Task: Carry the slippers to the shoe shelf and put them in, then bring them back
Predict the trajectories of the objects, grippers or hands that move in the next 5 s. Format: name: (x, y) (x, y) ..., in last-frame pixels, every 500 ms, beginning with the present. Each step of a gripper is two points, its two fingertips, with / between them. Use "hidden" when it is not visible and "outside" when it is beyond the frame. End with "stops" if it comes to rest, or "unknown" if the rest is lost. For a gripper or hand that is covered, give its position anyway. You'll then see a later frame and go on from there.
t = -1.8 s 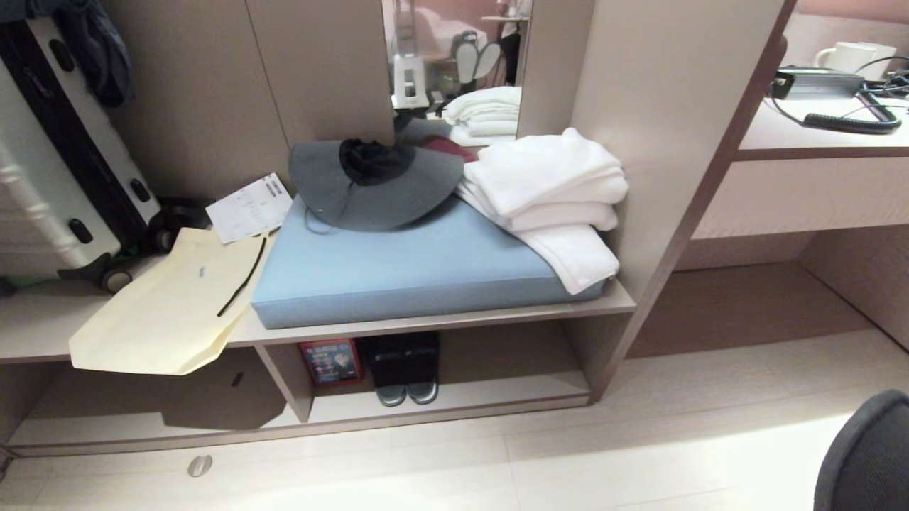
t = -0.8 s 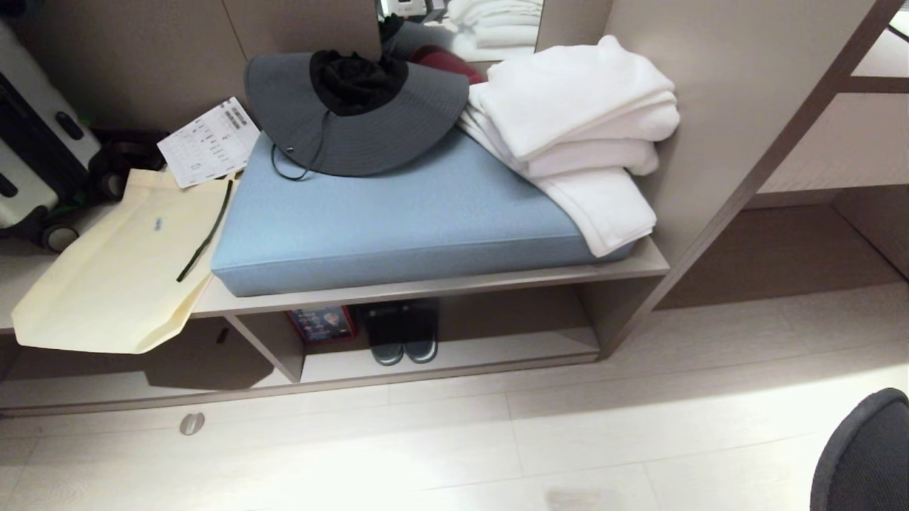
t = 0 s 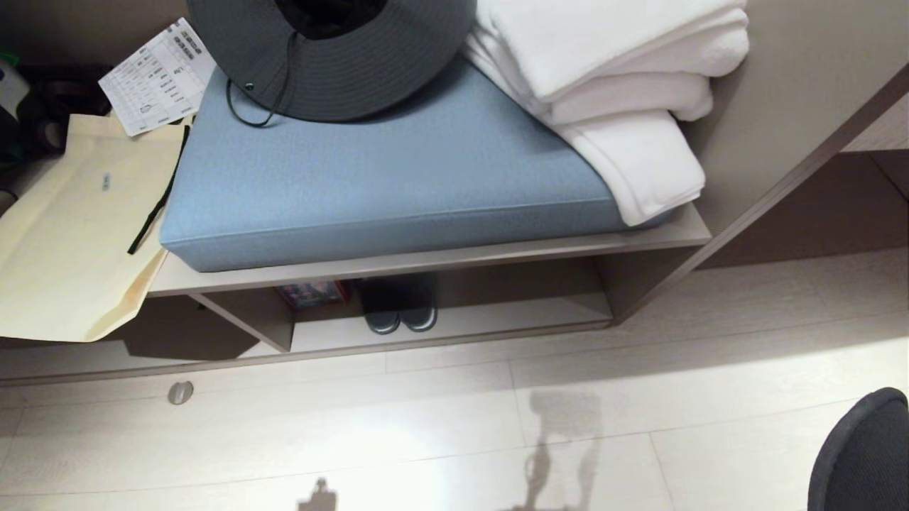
pair of black fabric slippers: (869, 460) (869, 460) (868, 460) (868, 458) (867, 458) (866, 458) (869, 453) (853, 437) (810, 407) (765, 373) (719, 339)
robot's right gripper: outside outside outside outside outside outside outside outside (824, 441)/(826, 440) (767, 358)/(769, 357) (714, 330)/(716, 329)

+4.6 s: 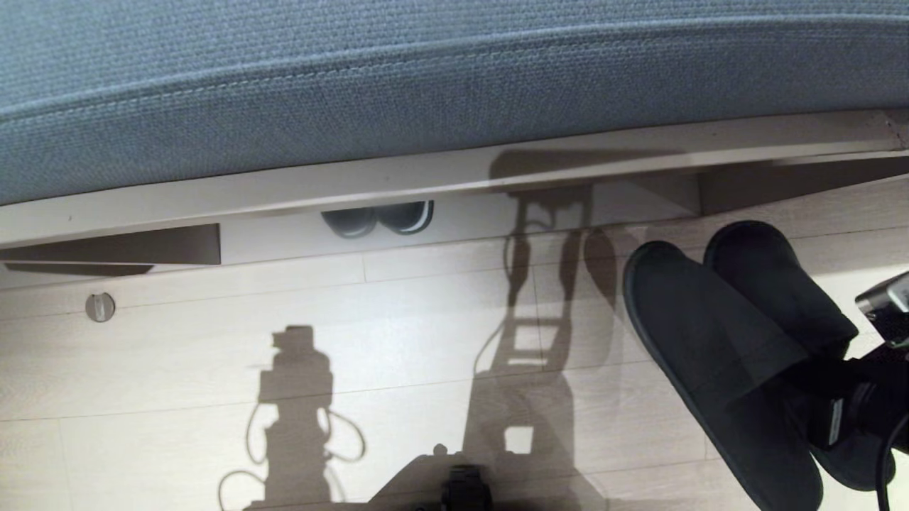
pair of black fabric slippers: (757, 368) (709, 332) (675, 278) (660, 243) (645, 213) (637, 193) (632, 179) (625, 172) stops
robot's right gripper: (754, 349)/(756, 348) (707, 323)/(709, 323) (685, 278)/(687, 277) (666, 242)/(668, 242) (645, 208)/(647, 208) (640, 182)/(642, 181) (638, 160)/(640, 160) (630, 155)/(633, 155) (608, 165)/(645, 159) (607, 171)/(660, 163) (610, 211)/(669, 200)

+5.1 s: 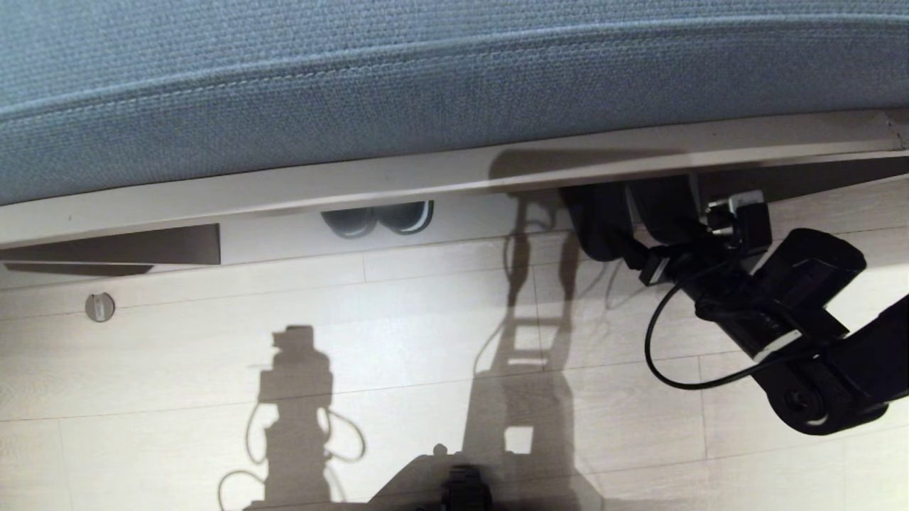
robot's right gripper: (615, 226)/(675, 214) (665, 265)/(726, 246) (775, 278)/(778, 277) outside outside outside outside outside outside outside (828, 303)/(831, 302)

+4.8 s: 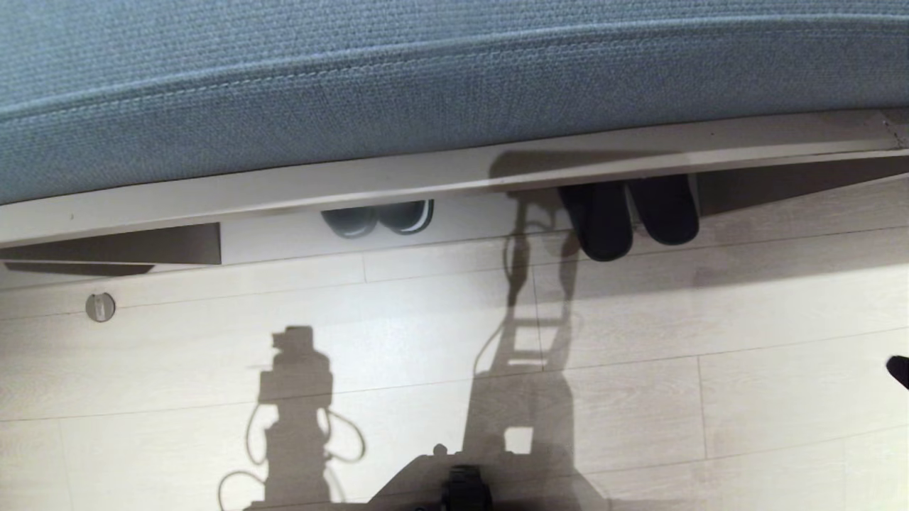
pair of black fabric slippers: (623, 179) (623, 179) (623, 179) (623, 179) (623, 179) (623, 179) (623, 179) (625, 179) (629, 191) (641, 221) (684, 270)
robot's right gripper: (891, 362)/(894, 361) (764, 279)/(767, 279) (706, 265)/(707, 264) (659, 242)/(697, 233) (637, 199)/(692, 186) (610, 178)/(668, 163) (597, 159)/(657, 144) (600, 147)/(638, 139) (615, 148)/(617, 147) (628, 193)/(630, 192) (670, 241)/(672, 240)

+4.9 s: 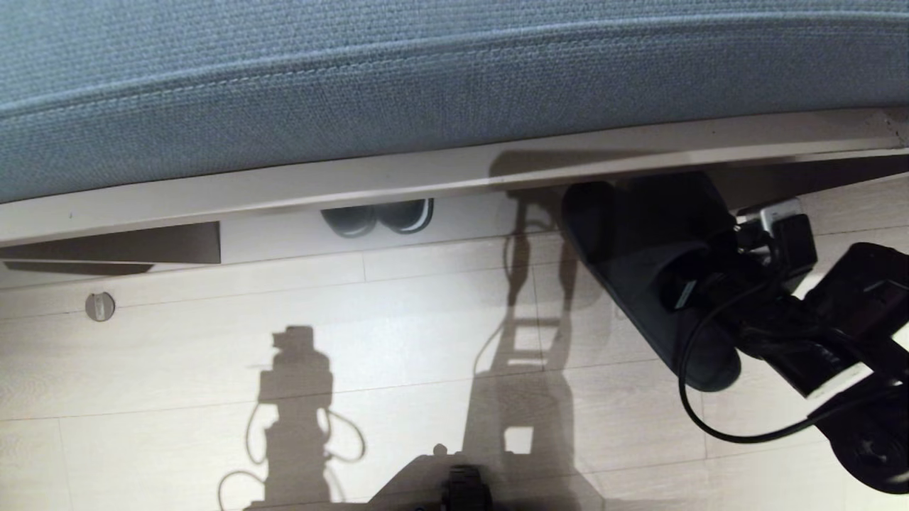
pair of black fabric slippers: (672, 264) (763, 305) (839, 357) (860, 427) (849, 460) (844, 469) stops
robot's right gripper: (662, 235)/(665, 234) (747, 269)/(750, 268) (908, 351)/outside outside outside outside stops

